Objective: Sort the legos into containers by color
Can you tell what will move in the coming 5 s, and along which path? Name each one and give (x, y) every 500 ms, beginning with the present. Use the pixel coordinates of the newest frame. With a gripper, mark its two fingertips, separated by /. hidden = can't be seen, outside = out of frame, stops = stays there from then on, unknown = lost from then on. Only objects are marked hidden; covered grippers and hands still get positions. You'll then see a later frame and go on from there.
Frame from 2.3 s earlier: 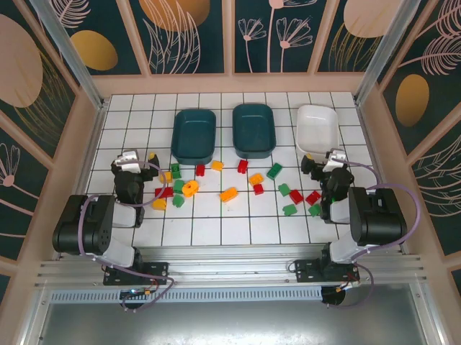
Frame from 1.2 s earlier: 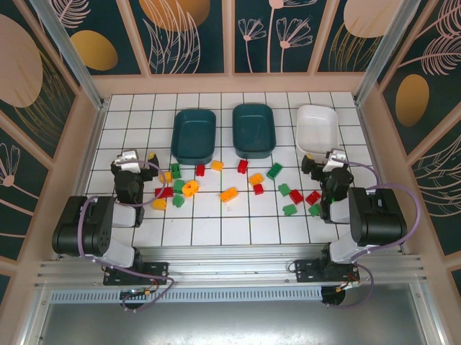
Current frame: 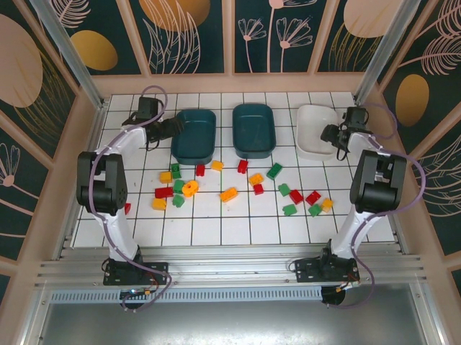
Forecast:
teal bin: (254, 131) (254, 131) (247, 131) (238, 130) (231, 130) stops
white bin: (318, 132) (314, 132) (290, 131) (281, 130) (273, 129) stops
long green lego brick: (274, 171) (274, 171) (274, 171) (274, 171) (274, 171) (274, 171) (274, 171) hidden hidden hidden (274, 137)
robot's left gripper: (161, 134)/(177, 128) (166, 139)/(178, 135) (169, 138)/(171, 137) (168, 132)/(170, 131) (163, 132)/(175, 131) (140, 130)/(161, 118) (152, 176)/(168, 164) (158, 177)/(173, 166) (159, 178)/(174, 167) (163, 180)/(177, 168) (171, 170)/(184, 159)
robot's right gripper: (327, 135)/(341, 141) (326, 141)/(332, 143) (307, 139)/(308, 139) (290, 138)/(291, 138) (284, 133)/(293, 134) (287, 140)/(303, 145) (277, 167)/(292, 173) (267, 167)/(281, 172) (270, 167)/(274, 169) (263, 160)/(268, 162) (275, 130)/(280, 132)

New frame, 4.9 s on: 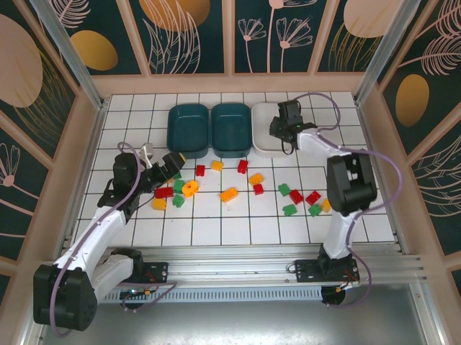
long orange lego brick: (228, 194) (228, 194) (228, 194) (228, 194) hidden hidden hidden (230, 144) hidden hidden (230, 144)
robot's left gripper: (171, 170)/(184, 159) (174, 175)/(187, 165) (176, 179)/(189, 168) (176, 178)/(187, 167) (176, 178)/(187, 167) (167, 178)/(177, 162) (168, 182)/(179, 166) (183, 170)/(197, 161) (232, 163)/(249, 165) (234, 163)/(249, 167) (239, 167)/(245, 169)
robot's right gripper: (276, 127)/(280, 129) (268, 122)/(283, 126) (223, 186)/(244, 181) (217, 195)/(237, 188) (222, 194)/(236, 188) (218, 130)/(233, 128) (217, 128)/(235, 125) (241, 140)/(259, 138) (292, 166)/(307, 170) (297, 170)/(311, 175) (296, 169)/(309, 174)

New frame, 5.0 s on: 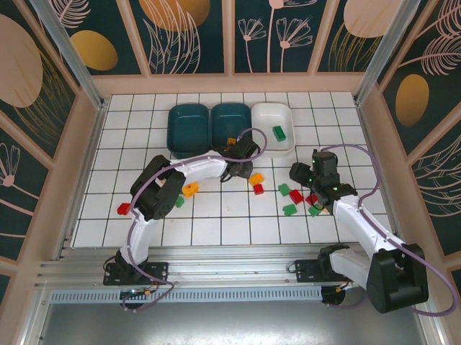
small green lego brick: (284, 189) (284, 189) (284, 189) (284, 189) (284, 189) hidden hidden hidden hidden (271, 146) hidden
robot's left gripper: (240, 167)/(245, 169) (241, 144)/(248, 145) (183, 126)/(189, 124) (185, 138)/(193, 135) (182, 136)/(199, 129) (191, 162)/(208, 155) (192, 161)/(209, 154) (181, 160)/(199, 151) (170, 167)/(189, 157) (171, 168)/(190, 158) (177, 174)/(195, 165)
robot's right gripper: (296, 169)/(309, 174) (292, 162)/(305, 167) (287, 163)/(300, 168) (279, 165)/(293, 170) (281, 168)/(295, 171) (277, 190)/(291, 189) (280, 190)/(289, 188) (276, 157)/(283, 157) (278, 132)/(285, 132) (271, 132)/(287, 134) (252, 175)/(268, 179)

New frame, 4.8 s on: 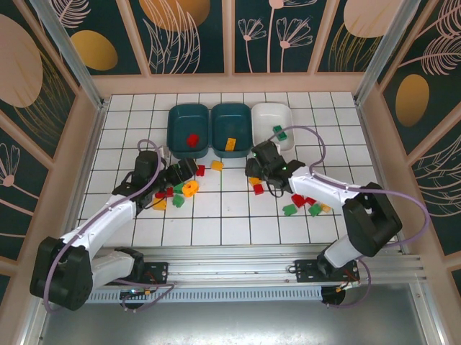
orange lego brick: (256, 179) hidden (248, 179) hidden hidden hidden (233, 130) stops
robot's left gripper: (177, 175)/(194, 165) (177, 175)/(194, 166) (174, 175)/(193, 166) (175, 176)/(193, 167) (170, 176)/(189, 167) (166, 179)/(186, 169) (164, 183)/(180, 174) (228, 190)/(244, 187) (261, 186)/(274, 184) (253, 183)/(271, 182) (247, 186)/(264, 186)
robot's right gripper: (252, 166)/(269, 169) (245, 176)/(261, 180) (236, 173)/(251, 174) (240, 177)/(246, 176) (230, 135)/(236, 135) (227, 132)/(239, 131) (234, 145)/(247, 145) (295, 158)/(311, 163) (304, 162)/(320, 169) (303, 164)/(319, 170) (307, 165)/(322, 172)

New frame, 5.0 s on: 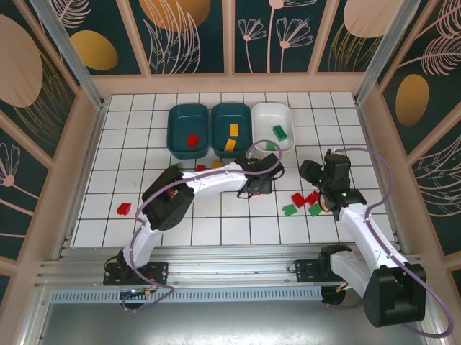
small red lego brick: (256, 190) hidden hidden hidden hidden (183, 149) stops
small green lego brick: (290, 210) (290, 210) (290, 210) (290, 210) (290, 210) (290, 210) (290, 210) (292, 210) (299, 210) stops
robot's left gripper: (247, 186)/(264, 186) (250, 188)/(257, 188) (209, 140)/(216, 139) (178, 138)/(187, 135) (168, 137)/(192, 128) (168, 172)/(187, 162) (171, 172)/(189, 163) (171, 175)/(190, 166) (173, 175)/(191, 166) stops
robot's right gripper: (307, 165)/(322, 172) (305, 165)/(320, 172) (301, 168)/(315, 175) (292, 169)/(307, 175) (291, 172)/(307, 179) (287, 204)/(302, 215) (285, 209)/(297, 220) (290, 215)/(297, 220) (288, 214)/(292, 216) (282, 211)/(285, 211) (270, 188)/(287, 195)

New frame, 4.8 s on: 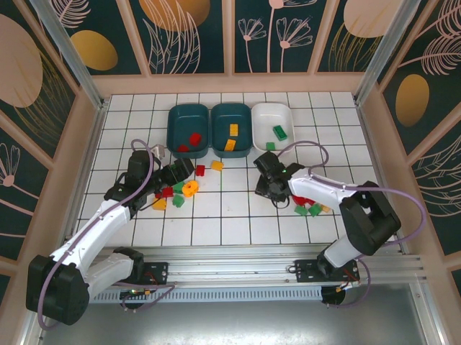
small green lego brick: (301, 210) (301, 210) (294, 220) (291, 224) (288, 227) (278, 191) (269, 146) (268, 132) stops
robot's left gripper: (173, 174)/(191, 165) (180, 172)/(196, 163) (181, 172)/(197, 163) (181, 173)/(197, 163) (181, 176)/(197, 167) (180, 177)/(196, 167) (172, 179)/(189, 169) (175, 181)/(191, 171) (174, 177)/(188, 171) (189, 180)/(206, 178) (196, 180)/(211, 179)
robot's right gripper: (262, 191)/(271, 194) (291, 195)/(308, 205) (291, 200)/(307, 209) (281, 209)/(298, 217) (281, 223)/(294, 228) (276, 206)/(283, 208) (269, 125)/(275, 127) (275, 125)/(291, 128) (284, 176)/(300, 181) (276, 168)/(291, 172) (278, 169)/(294, 173)

